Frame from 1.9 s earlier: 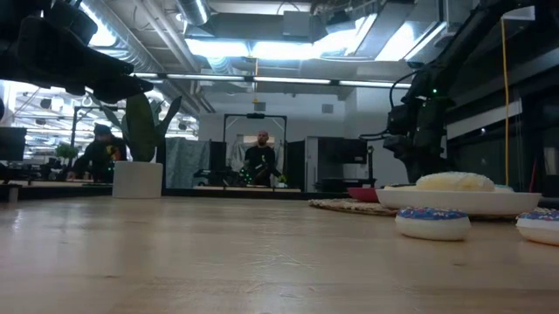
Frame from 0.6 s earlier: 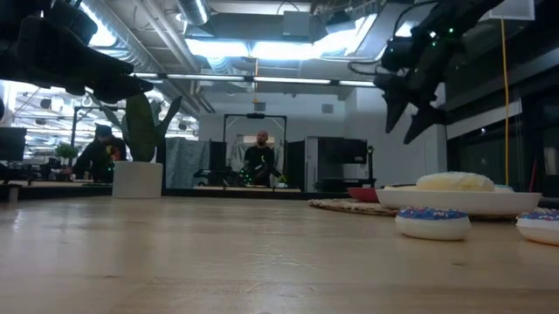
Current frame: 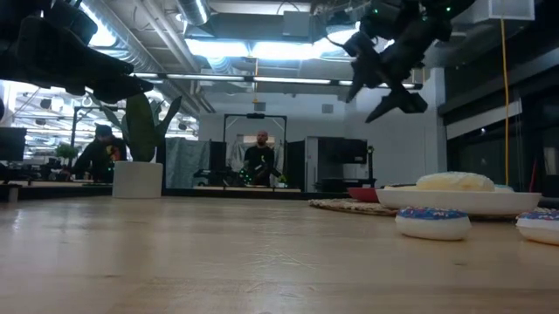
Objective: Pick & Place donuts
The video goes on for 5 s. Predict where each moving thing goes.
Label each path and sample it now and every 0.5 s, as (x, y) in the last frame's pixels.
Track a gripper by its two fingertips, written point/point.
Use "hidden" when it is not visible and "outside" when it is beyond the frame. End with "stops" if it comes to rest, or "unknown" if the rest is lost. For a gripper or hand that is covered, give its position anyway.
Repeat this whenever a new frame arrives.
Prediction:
robot's right gripper: (347, 105)/(365, 123) (306, 92)/(326, 115) (327, 89)/(341, 114) (432, 62)/(421, 95) outside outside outside outside outside outside outside

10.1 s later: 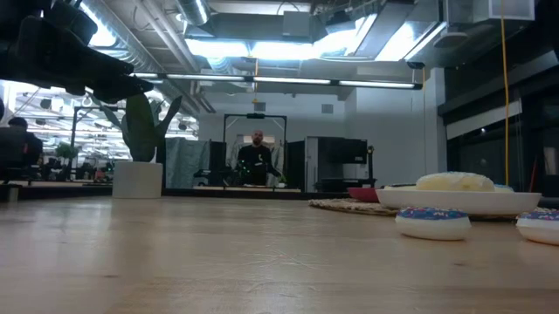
orange donut: hidden hidden (264, 12) (269, 46) (290, 107) (314, 137) (338, 157) (362, 177) (376, 186) hidden hidden
robot's right gripper: outside outside (264, 1)/(264, 1) (269, 42)/(269, 42) (288, 104)/(288, 105) (328, 154)/(328, 154) (343, 163)/(343, 163) (361, 175)/(361, 175) (378, 183)/(378, 183) (389, 195)/(389, 195) (389, 191)/(390, 190)

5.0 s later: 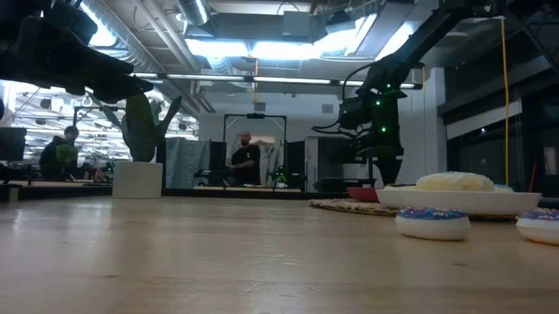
robot's right gripper: (389, 191)/(390, 190) (383, 177)/(385, 176) (354, 151)/(359, 151) (316, 121)/(328, 126) (299, 96)/(316, 105) (287, 43)/(306, 62) (349, 37)/(365, 61) (451, 54)/(464, 80) outside outside outside

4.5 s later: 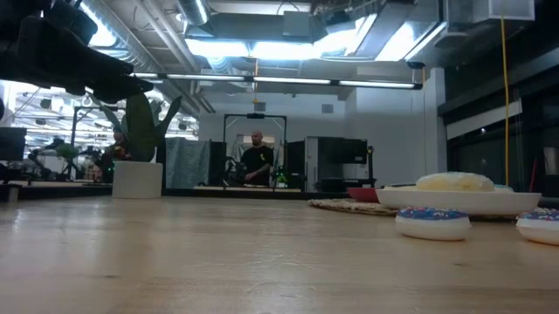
robot's right gripper: outside outside outside outside outside outside outside outside outside outside outside/(548, 12)

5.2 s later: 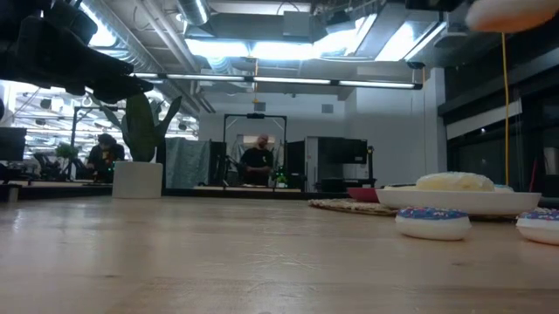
pink frosted donut: (513, 12) (422, 44) (371, 61) (342, 63) (320, 76) (343, 105) (365, 140) (386, 163) (396, 174) hidden hidden
robot's right gripper: (507, 21)/(497, 29) (414, 55)/(410, 59) (371, 67)/(370, 70) (339, 65)/(340, 68) (320, 78)/(322, 80) (343, 107)/(345, 108) (366, 140)/(368, 141) (387, 163)/(389, 164) (404, 182)/(406, 182) (420, 192)/(421, 192) (420, 192)/(421, 192)

